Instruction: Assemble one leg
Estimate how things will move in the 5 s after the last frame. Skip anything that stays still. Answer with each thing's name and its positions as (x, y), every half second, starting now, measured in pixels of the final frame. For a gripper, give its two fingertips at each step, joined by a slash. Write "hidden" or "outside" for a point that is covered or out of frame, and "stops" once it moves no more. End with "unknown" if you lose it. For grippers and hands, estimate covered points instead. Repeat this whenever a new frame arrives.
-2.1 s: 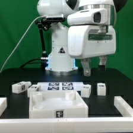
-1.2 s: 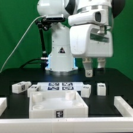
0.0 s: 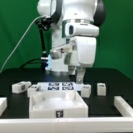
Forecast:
white square tabletop: (58, 105) (58, 105) (58, 105) (58, 105) (58, 105) (58, 105) (58, 106) (59, 105) (60, 105) (72, 107) (77, 107)
gripper: (78, 83)/(72, 81) (77, 84)/(70, 81) (62, 89)/(58, 85) (60, 90)/(57, 87) (61, 96)/(58, 91) (62, 100)/(59, 94) (61, 98)/(60, 97) (60, 98)/(60, 97) (61, 97)/(61, 97) (77, 98)/(77, 98) (80, 99)/(80, 98)

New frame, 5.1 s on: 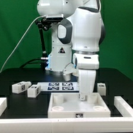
white square tabletop: (78, 107) (93, 110) (96, 110) stops
gripper: (81, 99)/(80, 98) (93, 101)/(93, 100) (97, 101)/(96, 101) (98, 104)/(95, 98) (98, 104)/(95, 97) (99, 84)/(96, 80) (97, 83)/(98, 79) (90, 84)/(103, 81) (91, 84)/(107, 82) (92, 84)/(110, 83) (95, 81)/(113, 80)

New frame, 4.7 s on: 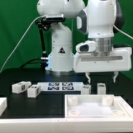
white tagged table leg: (101, 89) (101, 89) (101, 89) (101, 89) (101, 89) (101, 89) (101, 89) (99, 89) (101, 86) (105, 80) (108, 75)
white tagged table leg: (86, 91) (86, 91) (86, 91) (86, 91) (85, 90) (82, 90) (80, 90) stops
gripper: (92, 83)/(110, 83) (95, 80)/(112, 80) (93, 81)/(110, 81) (96, 84)/(113, 83) (94, 88)/(111, 87) (90, 89)/(107, 89) (91, 88)/(104, 89) (94, 88)/(101, 89) (95, 85)/(103, 85) (99, 77)/(107, 76) (102, 75)/(111, 75)

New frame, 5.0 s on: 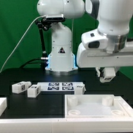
white tagged table leg: (108, 75) (114, 73) (113, 77) (116, 80) (120, 88) (121, 92) (122, 95) (121, 96) (121, 96) (119, 95) (119, 96)
gripper: (102, 75)/(111, 75) (108, 75)/(117, 74) (108, 79)/(117, 78) (109, 81)/(118, 80) (115, 91)/(124, 89) (117, 97)/(126, 96) (116, 98)/(126, 97) (115, 98)/(125, 96) (114, 98)/(124, 97) (112, 96)/(122, 95) (114, 98)/(124, 97)

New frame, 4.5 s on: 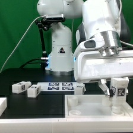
white tagged table leg: (119, 95) (119, 96) (120, 98) (120, 99) (120, 99) (120, 99) (120, 99) (120, 99) (120, 99) (119, 99) (118, 99)
gripper: (112, 96)/(122, 95) (114, 98)/(124, 97) (113, 101)/(122, 100) (106, 102)/(128, 99) (106, 102)/(128, 99) (106, 92)/(128, 89) (107, 95)/(129, 92) (109, 96)/(131, 91) (115, 95)/(125, 93) (114, 95)/(125, 94) (112, 94)/(123, 95)

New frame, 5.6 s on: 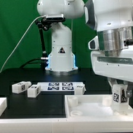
gripper: (118, 93)/(125, 96) (114, 93)/(129, 97) (106, 95)/(132, 96) (108, 99)/outside (115, 99)/(127, 98) (113, 98)/(124, 98) (119, 97)/(126, 99) (121, 97)/(125, 99) (114, 96)/outside (110, 97)/outside (107, 100)/(132, 98)

